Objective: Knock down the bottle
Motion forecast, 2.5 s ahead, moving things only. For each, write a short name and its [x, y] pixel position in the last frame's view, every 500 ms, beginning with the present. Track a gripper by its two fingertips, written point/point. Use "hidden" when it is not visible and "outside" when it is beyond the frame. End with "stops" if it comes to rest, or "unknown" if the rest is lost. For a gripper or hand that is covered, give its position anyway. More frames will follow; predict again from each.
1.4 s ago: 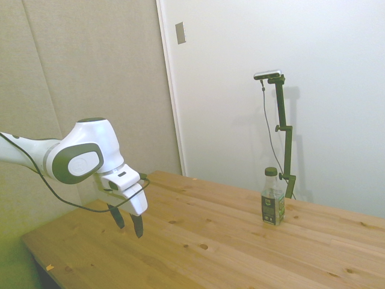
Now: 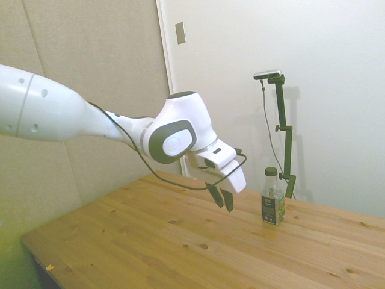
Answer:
clear bottle with green cap: [273, 200] [272, 198] [272, 196] [269, 195] [261, 196] [260, 197]
robot gripper: [221, 207]/[230, 211] [244, 197]/[250, 201] [266, 187]/[270, 190] [275, 182]/[277, 183] [271, 179]/[273, 180] [260, 175]/[262, 177]

